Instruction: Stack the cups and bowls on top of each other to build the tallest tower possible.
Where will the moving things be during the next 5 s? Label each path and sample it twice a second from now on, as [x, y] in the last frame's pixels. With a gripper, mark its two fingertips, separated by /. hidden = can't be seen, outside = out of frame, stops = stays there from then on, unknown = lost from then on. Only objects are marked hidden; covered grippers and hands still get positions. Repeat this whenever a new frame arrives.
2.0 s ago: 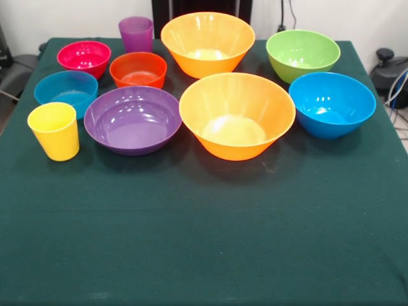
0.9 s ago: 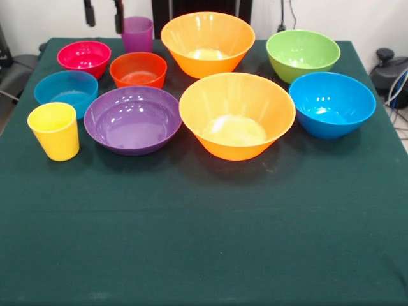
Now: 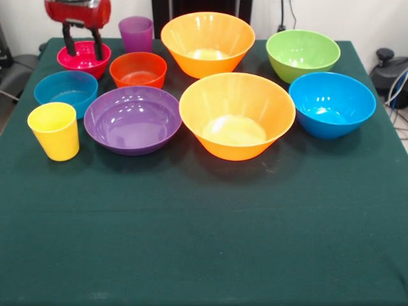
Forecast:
translucent blue bowl: [66, 94] [66, 94] [66, 94] [66, 94] [62, 91] [55, 88] [51, 89] stops
gripper: [98, 60]/[78, 57] [92, 71]/[74, 68] [84, 70]/[65, 68] [75, 72]/[57, 69] [64, 88]/[46, 85] [58, 87]/[40, 85] [51, 86]/[33, 84] [41, 78]/[23, 75] [38, 74]/[18, 71] [47, 86]/[28, 84] [52, 95]/[34, 93]

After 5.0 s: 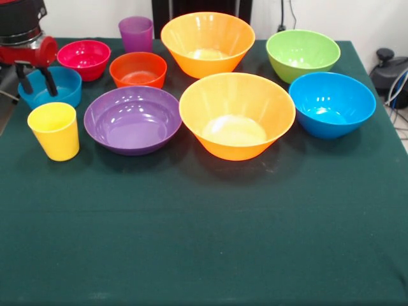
gripper: [52, 95]/[34, 93] [52, 94]/[33, 92] [50, 88]/[32, 87] [40, 88]/[21, 86] [27, 89]/[8, 87] [17, 96]/outside [20, 102]/[0, 101] [15, 94]/outside [0, 73]/outside [14, 62]/outside [40, 59]/[20, 60]

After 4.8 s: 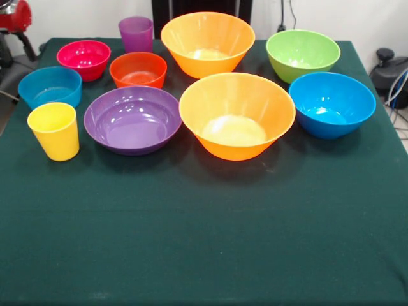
gripper: [34, 60]/[15, 60] [48, 59]/[29, 60] [47, 61]/[28, 62] [47, 67]/[27, 68] [46, 77]/[27, 77] [38, 80]/[19, 80] [34, 79]/[14, 79] [29, 79]/[17, 79] [22, 82]/[22, 82] [26, 82]/[17, 82] [32, 83]/[12, 82]

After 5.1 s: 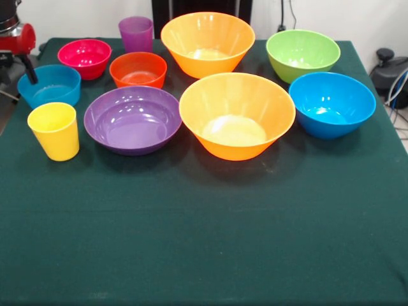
translucent blue bowl: [49, 88] [49, 88] [57, 89] [59, 88] [55, 69] [50, 47] [79, 53] [135, 73] [164, 127] [141, 158] [126, 184]
gripper: [32, 83]/[12, 83] [39, 85]/[19, 85] [33, 87]/[33, 87] [33, 83]/[33, 83] [26, 55]/[26, 55] [21, 34]/[21, 34] [45, 40]/[45, 40] [96, 61]/[96, 61] [123, 113]/[123, 113] [100, 153]/[100, 153] [88, 172]/[88, 172]

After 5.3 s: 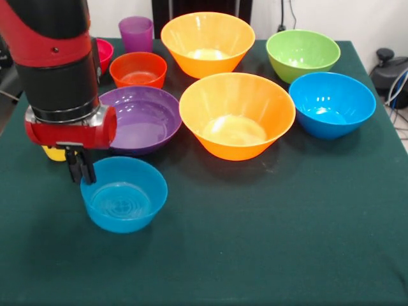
translucent blue bowl: [124, 194] [147, 213] [180, 222] stops
gripper: [88, 181]/[88, 181] [110, 198]/[110, 198] [145, 211]/[145, 211] [156, 220]/[131, 217] [157, 211]/[131, 207] [155, 187]/[126, 182] [173, 162]/[144, 158] [215, 129]/[187, 125] [260, 120]/[233, 114] [264, 119]/[238, 112] [252, 120]/[228, 111]

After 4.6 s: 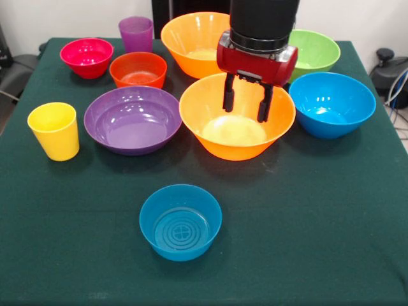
large orange bowl: [237, 116] [237, 116] [237, 116] [237, 116] [237, 115] [230, 120] stops
gripper: [260, 120]/[235, 112] [255, 120]/[231, 111] [271, 129]/[249, 119] [271, 138]/[250, 128] [269, 142]/[248, 132] [282, 138]/[261, 128] [281, 137]/[260, 127] [278, 137]/[258, 126] [275, 136]/[255, 125] [274, 135]/[254, 124] [281, 134]/[261, 123]

